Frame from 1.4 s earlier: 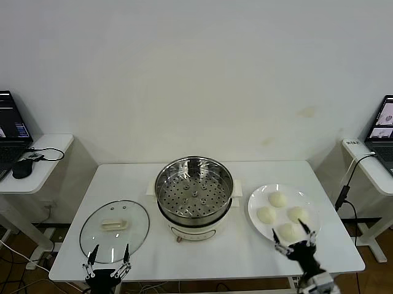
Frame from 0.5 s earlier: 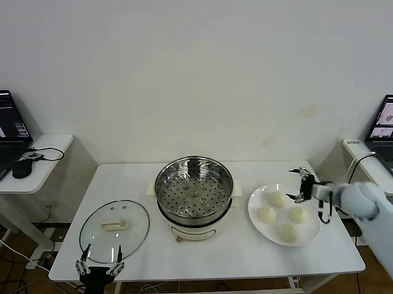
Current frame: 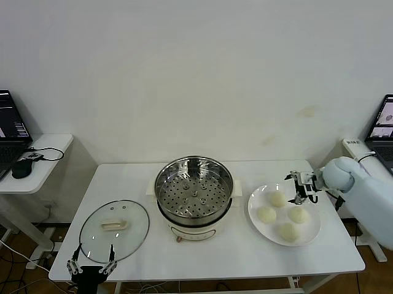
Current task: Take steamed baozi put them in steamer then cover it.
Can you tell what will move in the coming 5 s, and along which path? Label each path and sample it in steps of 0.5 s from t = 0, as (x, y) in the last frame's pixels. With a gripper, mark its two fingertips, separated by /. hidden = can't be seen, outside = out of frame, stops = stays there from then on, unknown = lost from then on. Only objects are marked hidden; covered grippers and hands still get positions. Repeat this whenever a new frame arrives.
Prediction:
white baozi: (278, 199) (278, 199) (278, 199) (276, 190) (274, 176) (232, 158) (201, 161) (192, 172) (191, 175) stops
robot's left gripper: (80, 244)/(111, 245) (77, 245)/(107, 245) (77, 244)/(108, 245) (77, 246)/(108, 246) (79, 242)/(110, 243) (75, 238)/(106, 238) (71, 236)/(102, 236) (71, 236)/(102, 235) (69, 235)/(101, 234) (69, 232)/(101, 232) (71, 227)/(103, 228)
robot's right gripper: (285, 184)/(288, 204) (279, 189)/(283, 208) (277, 192)/(280, 208) (279, 192)/(281, 205) (267, 162)/(270, 176) (222, 142)/(227, 157) (190, 161)/(201, 173) (186, 171)/(199, 179) (185, 171)/(203, 180) (196, 153)/(211, 170) (251, 162)/(260, 184)

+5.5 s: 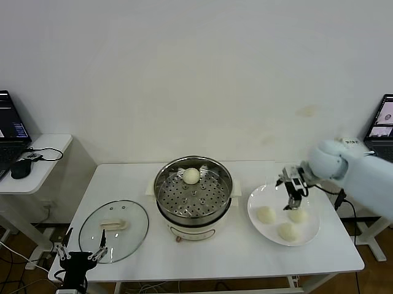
white baozi: (266, 214) (266, 214) (266, 214) (260, 204) (250, 186) (239, 168) (201, 164) (172, 186) (170, 190) stops
robot's left gripper: (71, 228)/(103, 230) (67, 231)/(98, 232) (65, 232)/(97, 232) (65, 232)/(97, 232) (65, 230)/(97, 231) (68, 226)/(100, 227) (60, 225)/(93, 226) (56, 223)/(89, 223) (56, 223)/(89, 223) (58, 221)/(91, 221) (60, 223)/(93, 224)
robot's right gripper: (279, 192)/(285, 214) (271, 204)/(277, 224) (264, 206)/(270, 226) (265, 210)/(268, 223) (268, 197)/(271, 209) (248, 161)/(251, 173) (197, 163)/(200, 176) (172, 182)/(174, 195) (171, 180)/(174, 199) (208, 163)/(215, 184) (268, 181)/(277, 203)

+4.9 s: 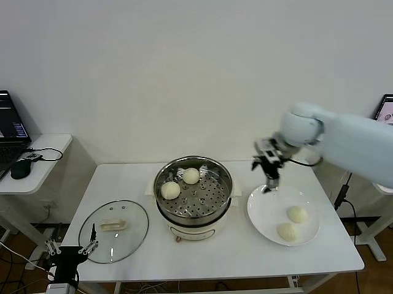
white baozi: (289, 232) (289, 232) (289, 232) (287, 231) (288, 227) (279, 206) (262, 175) (225, 179) (191, 191) (189, 202) (191, 205)
robot's left gripper: (60, 223)/(92, 224) (60, 227)/(93, 227) (59, 229)/(91, 230) (58, 229)/(90, 230) (58, 229)/(90, 229) (58, 227)/(91, 227) (57, 224)/(90, 225) (49, 226)/(83, 225) (44, 227)/(78, 226) (44, 227)/(79, 226) (47, 226)/(81, 225)
robot's right gripper: (259, 175)/(268, 198) (285, 205)/(294, 228) (290, 219)/(299, 241) (283, 223)/(291, 244) (284, 224)/(291, 241) (285, 209)/(291, 225) (261, 166)/(268, 183) (208, 164)/(217, 179) (184, 190)/(197, 203) (182, 202)/(198, 213) (183, 198)/(204, 212)

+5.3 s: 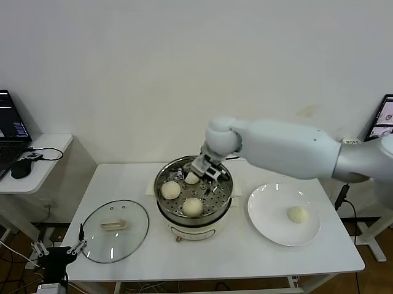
white baozi: (298, 214) (298, 214) (298, 214) (298, 214) (298, 214) (294, 206) (286, 192) (279, 178) (246, 167) (212, 174) (206, 185)
robot's left gripper: (46, 224)/(80, 224) (47, 222)/(81, 222) (51, 222)/(85, 223) (51, 225)/(84, 225) (51, 225)/(84, 226) (52, 226)/(85, 226) (50, 225)/(84, 226) (53, 222)/(87, 222) (58, 220)/(91, 221) (54, 220)/(87, 220) (53, 220)/(86, 220)
robot's right gripper: (187, 179)/(205, 196) (236, 162)/(245, 184) (284, 183)/(290, 205) (295, 198)/(301, 219) (295, 205)/(300, 225) (298, 208)/(302, 225) (298, 207)/(301, 221) (291, 182)/(295, 198) (248, 156)/(252, 173) (209, 167)/(210, 183) (209, 180)/(209, 196)

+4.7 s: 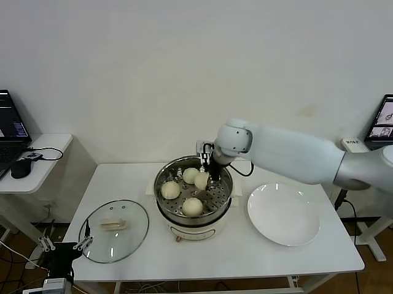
white baozi: (203, 181) (208, 188) stops
robot's left gripper: (53, 220)/(86, 220) (53, 221)/(86, 221) (54, 221)/(87, 221) (58, 222)/(90, 222) (66, 225)/(97, 226) (74, 219)/(99, 229) (97, 216)/(105, 231) (102, 207)/(107, 223) (106, 203)/(110, 218) (108, 204)/(111, 215) (111, 209)/(111, 211)
robot's right gripper: (206, 174)/(207, 190) (212, 183)/(212, 199) (214, 178)/(215, 199) (212, 161)/(206, 183) (230, 151)/(212, 168) (291, 178)/(266, 184) (344, 210)/(314, 210) (365, 225)/(332, 222) (369, 231)/(335, 228) (366, 233)/(333, 230) (364, 232)/(331, 230)

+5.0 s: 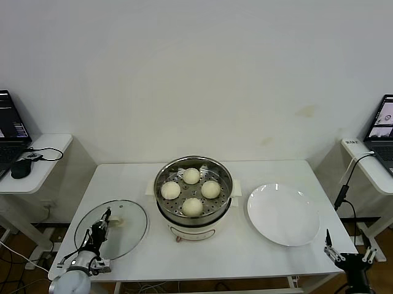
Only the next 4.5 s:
glass lid with cream handle: (111, 230) (96, 217) (108, 201) (143, 187) (166, 183) (177, 185) (188, 186) (193, 187) stops
robot's left gripper: (111, 209)/(111, 211) (92, 200)/(93, 201) (92, 175)/(93, 176) (136, 165)/(137, 167) (168, 156)/(169, 157) (186, 159)/(186, 161) (191, 161)/(191, 162) (192, 164)/(192, 165) (187, 160)/(189, 169) (169, 168)/(180, 186)
robot's right gripper: (364, 232)/(331, 230) (357, 229)/(324, 229) (337, 229)/(307, 231) (318, 231)/(290, 235) (299, 235)/(273, 240) (291, 238)/(266, 244) stops

